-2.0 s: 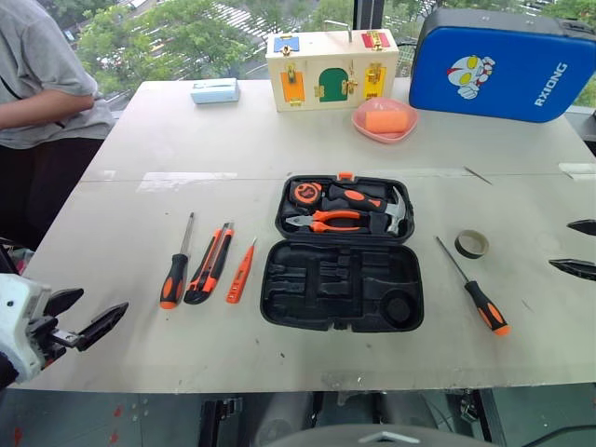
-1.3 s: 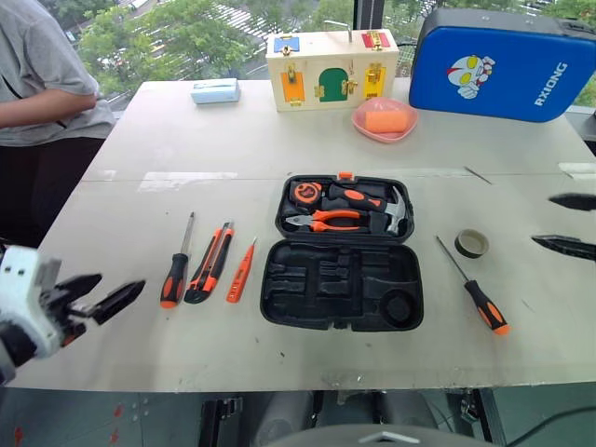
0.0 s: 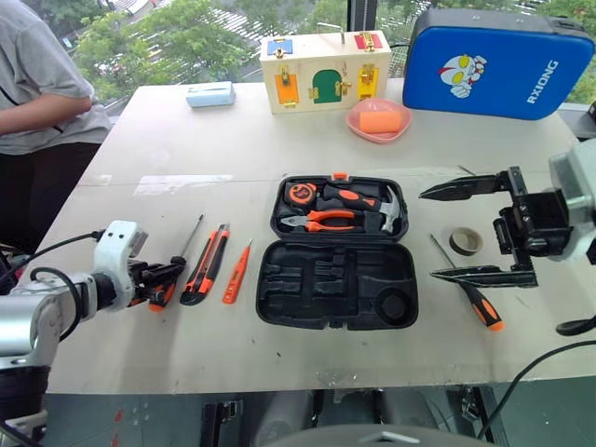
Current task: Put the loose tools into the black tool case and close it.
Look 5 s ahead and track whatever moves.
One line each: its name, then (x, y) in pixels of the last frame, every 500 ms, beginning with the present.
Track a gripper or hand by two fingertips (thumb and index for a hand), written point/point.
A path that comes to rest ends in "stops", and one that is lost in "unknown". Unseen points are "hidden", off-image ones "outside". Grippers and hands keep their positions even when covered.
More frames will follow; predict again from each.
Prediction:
black and orange screwdriver: (172, 268) (184, 202) (319, 244) (328, 247) (329, 250) (332, 250) stops
black and orange screwdriver: (472, 291) (487, 298) (477, 291) (480, 292) (479, 291) (481, 292) (481, 292) (482, 294) (483, 293) (483, 293) (489, 288)
orange voltage tester pen: (237, 275) (250, 267) (241, 270) (246, 267) (244, 268) (246, 267) (246, 267) (248, 267) stops
orange and black utility knife: (206, 265) (218, 258) (210, 261) (214, 257) (212, 260) (214, 259) (214, 259) (216, 258) stops
roll of black tape: (466, 241) (481, 248) (471, 242) (475, 244) (474, 243) (476, 244) stops
black tool case: (338, 254) (351, 254) (343, 251) (347, 251) (346, 251) (347, 251) stops
left gripper: (177, 265)/(184, 268) (183, 197)/(189, 208) (319, 239)/(319, 250) (329, 243)/(327, 254) (334, 223)/(332, 256) (335, 246)/(332, 250) (335, 240)/(333, 250) (329, 216)/(327, 256) (340, 235)/(333, 284) (342, 238)/(335, 288) (331, 241)/(325, 290)
right gripper: (419, 196)/(429, 274) (416, 223)/(430, 294) (416, 238)/(424, 304) (415, 234)/(416, 298) (416, 230)/(416, 293) (418, 232)/(418, 294) (437, 225)/(429, 282) (514, 272)/(486, 315) (557, 317)/(518, 348) (510, 299)/(478, 320) (500, 292)/(485, 303)
human hand on the right: outside outside (6, 168)/(1, 173) (14, 168)/(4, 176) (5, 171)/(0, 182) (4, 170)/(2, 181) (11, 188)/(5, 208) (7, 206)/(13, 225) outside outside outside

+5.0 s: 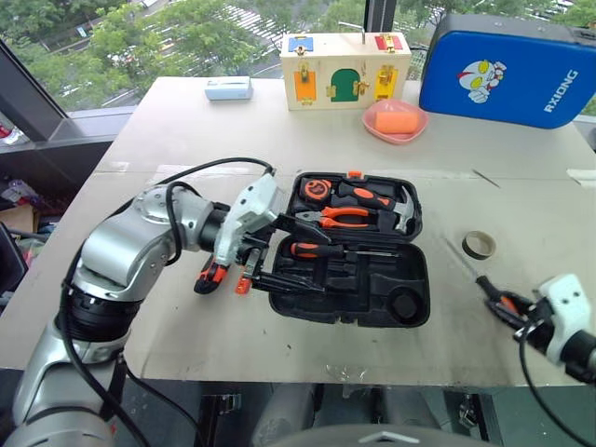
black and orange screwdriver: (489, 288) (391, 236) (368, 266) (367, 264) (365, 266) (363, 267) (362, 267) (370, 267) (368, 267) stops
orange voltage tester pen: (250, 264) (245, 267) (245, 267) (245, 267) (245, 267) (245, 267) (242, 269) (251, 265) (249, 265) (247, 265) (237, 263)
orange and black utility knife: (220, 255) (213, 259) (213, 259) (213, 259) (213, 259) (213, 259) (209, 261) (220, 255) (219, 256) stops
left gripper: (331, 241)/(325, 290) (292, 246)/(290, 293) (289, 239)/(292, 286) (290, 237)/(294, 283) (290, 237)/(295, 283) (287, 241)/(291, 287) (212, 270)/(237, 301) (132, 332)/(177, 345) (176, 304)/(214, 314) (221, 275)/(251, 283) (235, 263)/(249, 267)
right gripper: (500, 292)/(485, 303) (400, 226)/(400, 245) (383, 258)/(384, 277) (378, 255)/(379, 275) (356, 250)/(355, 271) (352, 258)/(351, 266) (356, 219)/(359, 238) (360, 200)/(375, 262) (365, 210)/(376, 275) (370, 220)/(377, 287) (377, 230)/(382, 297)

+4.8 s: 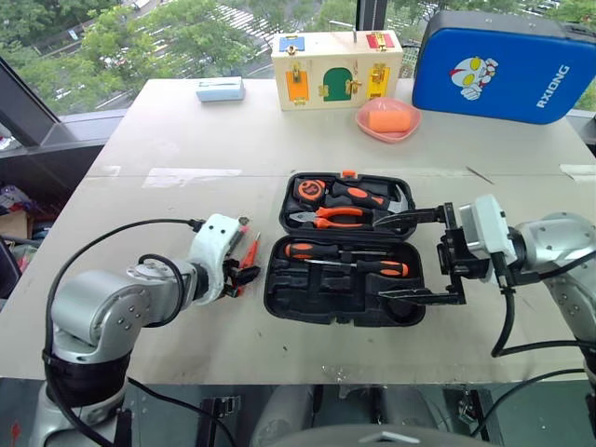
orange voltage tester pen: (247, 264) (223, 260) (281, 266) (309, 272) stops
orange and black utility knife: (220, 256) (210, 253) (211, 254) (211, 254) (210, 255) (211, 254) (211, 255) (209, 257) (203, 259) (205, 258) (207, 254)
left gripper: (240, 265)/(260, 269) (226, 260)/(232, 264) (280, 262)/(283, 272) (308, 266)/(306, 278) (313, 265)/(307, 290) (316, 252)/(312, 269) (317, 256)/(315, 262) (298, 269)/(300, 277) (207, 267)/(229, 287) (136, 297)/(173, 316) (168, 270)/(195, 289)
right gripper: (373, 224)/(378, 293) (383, 238)/(388, 304) (390, 249)/(395, 316) (392, 249)/(393, 315) (390, 244)/(390, 310) (390, 243)/(389, 309) (392, 243)/(390, 308) (390, 239)/(389, 303) (378, 220)/(379, 284) (370, 214)/(375, 279) (373, 220)/(375, 286)

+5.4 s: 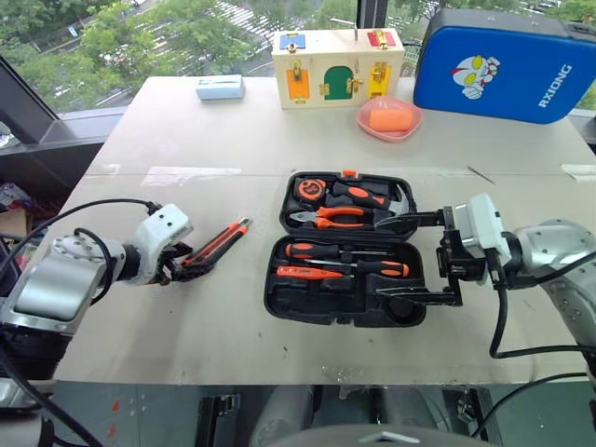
orange and black utility knife: (209, 251) (255, 258) (318, 288) (328, 301) stops
left gripper: (193, 249)/(212, 267) (241, 255)/(242, 278) (301, 276)/(292, 305) (318, 279)/(310, 313) (319, 282)/(312, 309) (315, 298)/(311, 303) (321, 290)/(318, 299) (330, 254)/(328, 281) (338, 218)/(339, 263) (340, 210)/(341, 260) (338, 210)/(341, 260)
right gripper: (375, 224)/(375, 291) (398, 241)/(400, 306) (420, 257)/(419, 322) (423, 254)/(418, 318) (423, 249)/(417, 313) (424, 248)/(417, 312) (432, 249)/(424, 310) (474, 246)/(457, 296) (516, 243)/(491, 282) (499, 239)/(479, 266) (479, 244)/(468, 256)

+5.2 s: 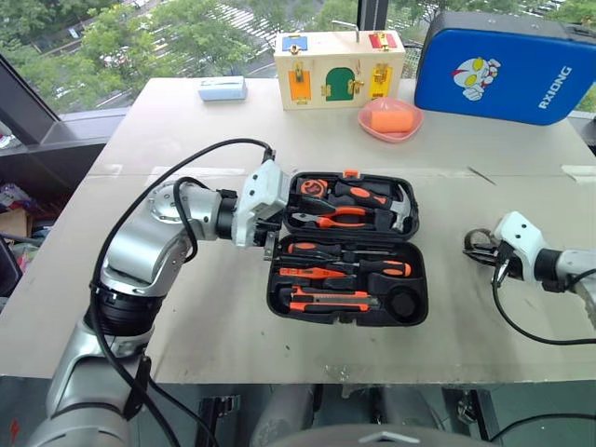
black and orange screwdriver: (332, 251) (332, 251) (332, 251) (332, 251) (332, 251) (332, 251) (331, 255) (337, 272) (343, 278) stops
black and orange screwdriver: (367, 266) (367, 266) (367, 266) (367, 266) (367, 266) (366, 266) (366, 270) (374, 289) (380, 293) stops
orange voltage tester pen: (314, 273) (314, 273) (314, 273) (314, 273) (314, 273) (313, 273) (313, 277) (318, 296) (325, 304) stops
orange and black utility knife: (330, 301) (330, 301) (330, 301) (330, 301) (330, 301) (329, 301) (329, 305) (333, 326) (342, 334) stops
roll of black tape: (480, 243) (453, 248) (407, 295) (403, 304) (404, 305) (404, 304) (404, 308) (413, 332) (424, 336) stops
black tool case: (348, 250) (348, 250) (348, 250) (348, 250) (348, 250) (348, 250) (348, 254) (355, 274) (363, 278) stops
left gripper: (337, 210)/(341, 260) (337, 234)/(333, 286) (335, 250)/(330, 304) (331, 253)/(327, 308) (319, 248)/(317, 294) (268, 239)/(278, 262) (264, 254)/(268, 259) (274, 274)/(274, 282) (280, 287)/(279, 294) (272, 252)/(274, 256) (286, 228)/(287, 233)
right gripper: (471, 246)/(463, 251) (451, 255)/(440, 268) (409, 300)/(401, 316) (393, 299)/(402, 340) (408, 287)/(423, 347) (434, 237)/(432, 265) (430, 260)/(430, 266) (435, 282)/(437, 290) (440, 280)/(442, 288) (454, 235)/(442, 257) (428, 225)/(424, 234)

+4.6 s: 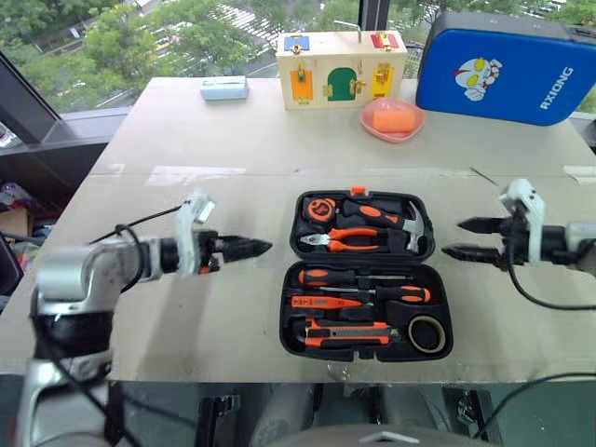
black and orange screwdriver: (345, 277) (345, 277) (345, 277) (340, 259) (338, 235) hidden hidden hidden hidden hidden hidden
black and orange screwdriver: (383, 293) (383, 293) (383, 293) (376, 270) (372, 245) hidden hidden hidden hidden hidden hidden
orange voltage tester pen: (328, 303) (328, 303) (328, 303) (323, 281) (323, 256) hidden hidden hidden hidden hidden hidden
orange and black utility knife: (345, 333) (345, 333) (345, 333) (341, 308) (341, 283) (341, 297) hidden hidden hidden hidden hidden
roll of black tape: (426, 334) (426, 334) (426, 334) (420, 306) (415, 275) (415, 280) hidden hidden hidden hidden hidden
black tool case: (366, 277) (366, 277) (366, 277) (360, 249) (358, 223) (359, 264) (371, 269) (363, 265) (381, 259) stops
left gripper: (270, 243)/(272, 246) (291, 224)/(291, 230) (298, 224)/(298, 230) (290, 208)/(291, 215) (280, 195)/(286, 207) (257, 246)/(275, 280) (232, 245)/(236, 251) (307, 231)/(308, 236) (320, 231)/(322, 236) (352, 227)/(353, 231) (373, 235)/(374, 240)
right gripper: (457, 224)/(441, 250) (421, 225)/(420, 230) (426, 223)/(426, 229) (423, 202)/(423, 208) (436, 185)/(432, 196) (471, 242)/(470, 270) (447, 316)/(448, 322) (415, 295)/(416, 302) (453, 246)/(452, 253) (460, 247)/(458, 254) (447, 260)/(446, 267)

